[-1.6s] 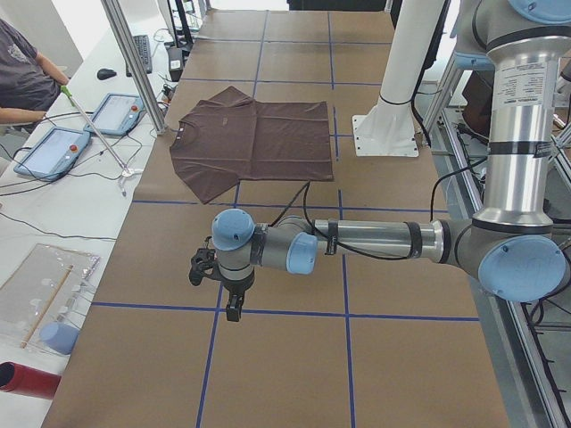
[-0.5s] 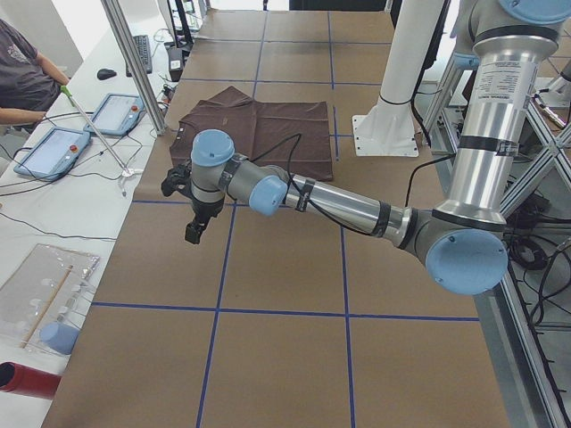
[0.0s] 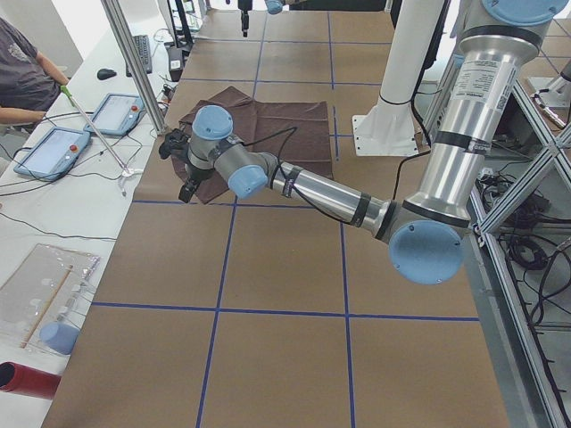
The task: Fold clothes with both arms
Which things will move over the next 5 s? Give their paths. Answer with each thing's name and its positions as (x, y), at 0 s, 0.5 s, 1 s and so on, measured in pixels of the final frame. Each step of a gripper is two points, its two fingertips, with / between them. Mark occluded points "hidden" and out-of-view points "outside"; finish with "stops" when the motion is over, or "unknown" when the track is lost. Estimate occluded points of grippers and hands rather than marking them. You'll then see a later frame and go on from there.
robot's left gripper: (187, 199)/(202, 177) (184, 191)/(199, 169) (184, 187)/(197, 166) (185, 187)/(197, 165) (185, 186)/(198, 165) (185, 186)/(198, 164) (185, 186)/(198, 165) (185, 186)/(198, 165) (185, 186)/(197, 164) (183, 187)/(195, 165) (188, 184)/(199, 163)
robot's right gripper: (246, 38)/(245, 33) (236, 67)/(237, 60) (235, 87)/(237, 79) (233, 91)/(234, 83) (231, 93)/(232, 85) (231, 92)/(231, 88) (229, 90)/(229, 89) (223, 90)/(223, 89) (216, 95)/(216, 95) (219, 107)/(219, 107) (222, 106)/(222, 98)

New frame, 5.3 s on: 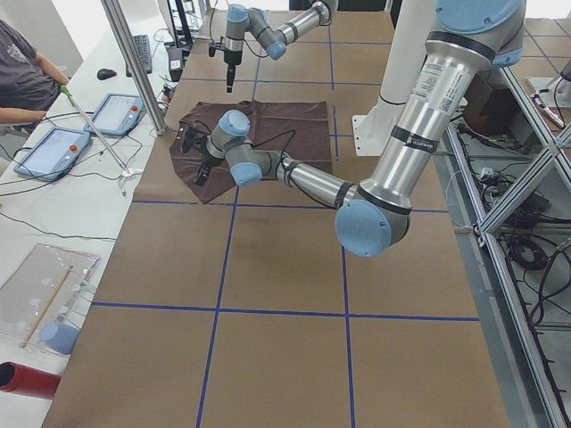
robot's left gripper: (196, 183)/(203, 163) (192, 198)/(196, 179) (200, 206)/(203, 187) (204, 206)/(207, 189) (205, 206)/(207, 190) (204, 204)/(206, 194) (205, 203)/(206, 194) (205, 200)/(206, 197) (206, 193)/(206, 193) (210, 164)/(210, 163) (218, 141)/(218, 140)
robot's right gripper: (229, 93)/(231, 84) (239, 80)/(240, 73) stops

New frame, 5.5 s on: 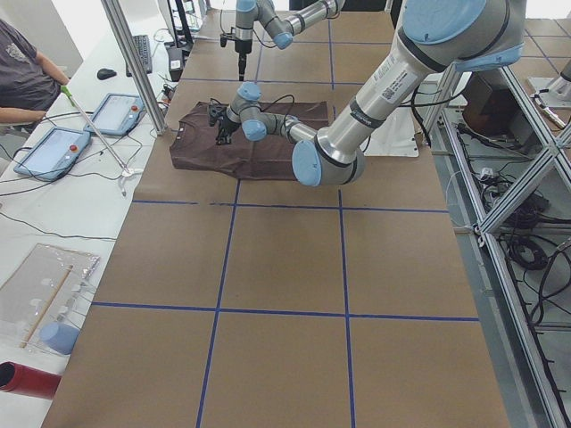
robot's left gripper: (218, 144)/(218, 142) (225, 144)/(225, 127) (242, 147)/(244, 128) (251, 143)/(254, 123) (251, 141)/(255, 120) stops
robot's right gripper: (242, 82)/(242, 74) (243, 82)/(244, 74) (262, 83)/(263, 76) (291, 94)/(292, 86) (310, 104)/(311, 95) (316, 106)/(317, 97) (322, 106)/(322, 97) (325, 106)/(325, 98) (328, 108)/(328, 101) stops

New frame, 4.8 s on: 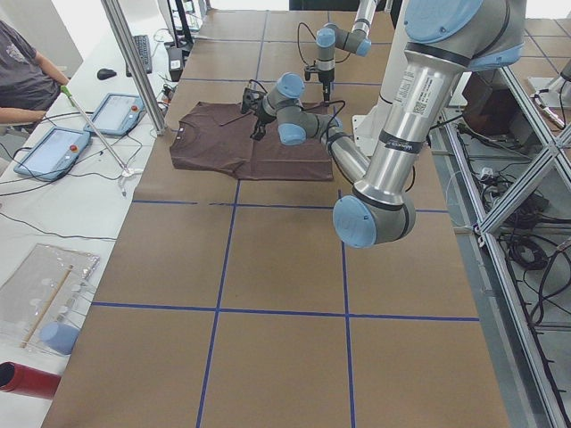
robot's left gripper: (252, 137)/(256, 117) (252, 138)/(255, 118) (254, 141)/(257, 121) (284, 161)/(283, 141) (317, 174)/(311, 157) (333, 182)/(325, 166) (334, 183)/(327, 168) (334, 183)/(327, 170) (331, 181)/(326, 172) (329, 175)/(328, 175) (332, 161)/(332, 160)
robot's right gripper: (327, 107)/(327, 103) (324, 104)/(324, 104) (322, 102)/(322, 102) (320, 99)/(320, 98) (318, 97)/(318, 96) (317, 96)/(317, 96) (316, 95)/(316, 95) (316, 95)/(316, 95) (315, 94)/(315, 94) (315, 94)/(315, 94) (320, 86)/(320, 86)

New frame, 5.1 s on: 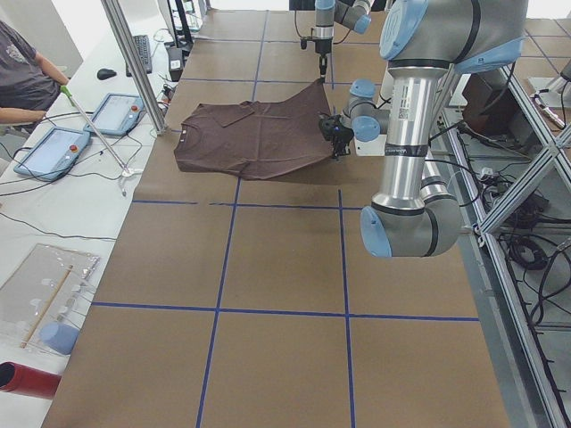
dark brown T-shirt: (255, 136) (261, 135) (267, 134) (269, 133) (263, 133) (256, 133) (252, 133) stops
robot's left gripper: (333, 159)/(333, 159) (352, 141)/(352, 140) (351, 134)/(351, 133) (312, 128)/(312, 127) (270, 134)/(270, 133) (242, 149)/(242, 149) (223, 158)/(223, 158) (220, 157)/(220, 157) (220, 157)/(219, 151) (222, 159)/(222, 143) (225, 154)/(225, 136)
robot's right gripper: (322, 84)/(322, 84) (338, 69)/(338, 69) (330, 65)/(330, 65) (294, 66)/(294, 66) (261, 72)/(262, 72) (242, 77)/(242, 77) (233, 80)/(233, 80) (227, 83)/(227, 83) (226, 85)/(227, 84) (232, 84)/(237, 79) (259, 91)/(263, 83)

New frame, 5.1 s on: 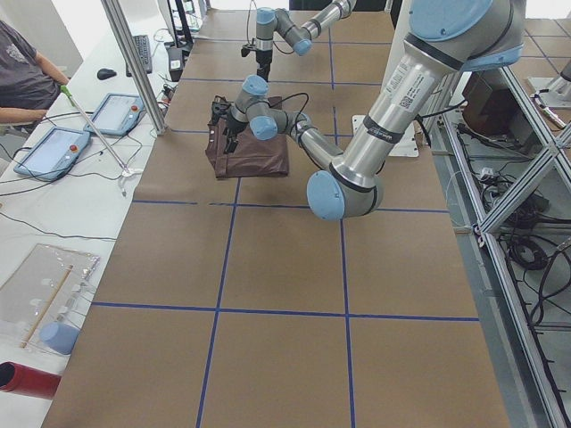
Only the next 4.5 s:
dark brown T-shirt: (250, 136) (250, 136) (250, 136) (250, 136) (265, 128) (281, 120) (297, 112) stops
robot's left gripper: (225, 153)/(225, 136) (225, 152)/(225, 134) (226, 152)/(226, 135) (226, 154)/(226, 137) (226, 154)/(226, 136) (227, 149)/(227, 132) (231, 146)/(232, 128) (269, 157)/(265, 139) (302, 159)/(294, 143) (309, 158)/(301, 144)
robot's right gripper: (261, 91)/(265, 84) (273, 99)/(278, 91) (273, 103)/(278, 95) (274, 102)/(276, 100) (285, 99)/(285, 98) (326, 88)/(326, 88) (347, 88)/(347, 84) (324, 82)/(326, 75) (308, 72)/(311, 68) (305, 71)/(309, 66)

